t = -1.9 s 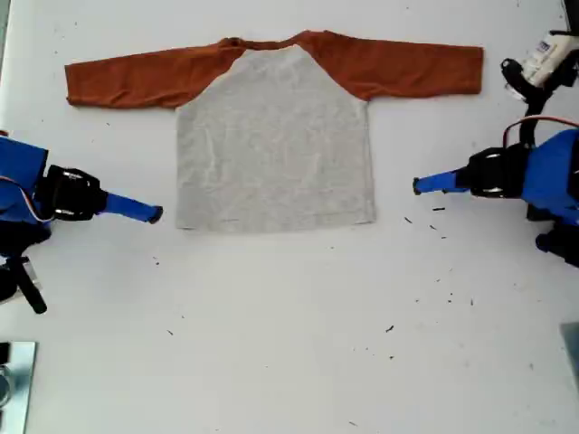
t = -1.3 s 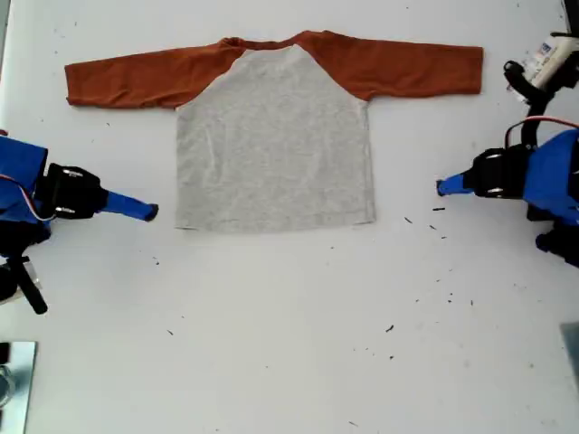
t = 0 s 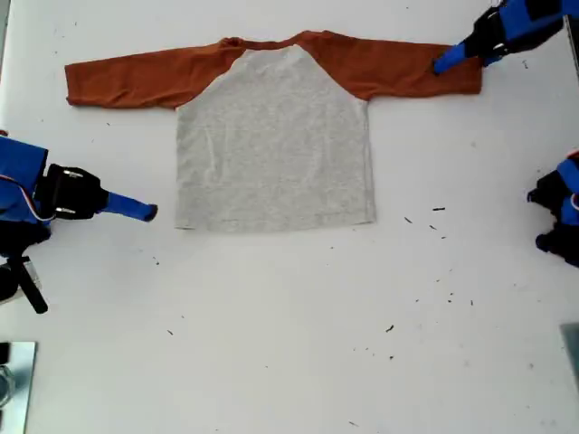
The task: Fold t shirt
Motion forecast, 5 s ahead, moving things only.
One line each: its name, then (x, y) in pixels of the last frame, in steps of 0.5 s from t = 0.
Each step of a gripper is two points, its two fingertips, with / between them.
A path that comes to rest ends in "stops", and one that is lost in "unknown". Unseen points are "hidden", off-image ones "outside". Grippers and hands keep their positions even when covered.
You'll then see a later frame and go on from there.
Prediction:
gray shirt with rust sleeves: (274, 122) (290, 119) (277, 122) (272, 125) (271, 127) (271, 127) (271, 127) (271, 127) (270, 127) (270, 129) (283, 135)
robot's left gripper: (151, 219)/(151, 219) (151, 219)/(151, 219) (151, 219)/(151, 219) (151, 219)/(151, 219) (152, 217)/(152, 217) (141, 196)/(141, 196) (90, 87)/(98, 79) (83, 94)/(106, 67) (100, 114)/(114, 99) (119, 73)/(120, 72) (291, 146)/(323, 138)
robot's right gripper: (488, 45)/(449, 51) (479, 55)/(475, 56) (407, 37)/(403, 38) (297, 101)/(275, 113) (435, 152)/(431, 152) (446, 182)/(443, 182) stops

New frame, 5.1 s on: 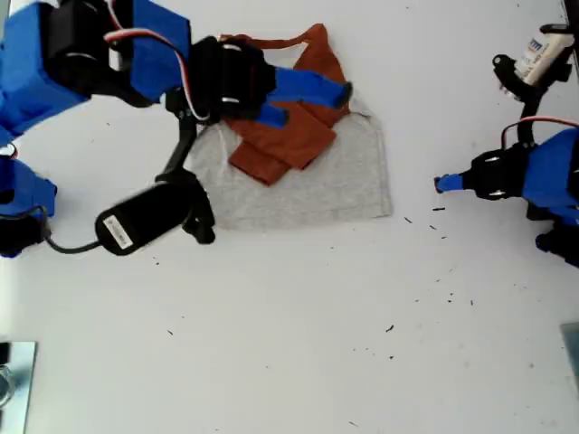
gray shirt with rust sleeves: (287, 137) (287, 137) (287, 137) (287, 137) (287, 136) (287, 135) (290, 132) (293, 128) (297, 124) stops
robot's left gripper: (288, 127)/(326, 116) (175, 143)/(177, 142) (150, 186)/(150, 186) (179, 199)/(209, 191) (207, 217)/(231, 213) (205, 220)/(206, 220) (222, 243)/(223, 243) (211, 306)/(211, 306) (183, 102)/(197, 90) (154, 145)/(164, 131) (154, 221)/(158, 217)
robot's right gripper: (445, 186)/(441, 187) (445, 186)/(441, 187) (445, 188)/(440, 189) (416, 173)/(378, 180) (398, 187)/(366, 194) (388, 191)/(382, 192) (393, 212)/(389, 214) (391, 253)/(388, 255) (422, 94)/(406, 84) (455, 142)/(432, 130) (445, 187)/(429, 183)

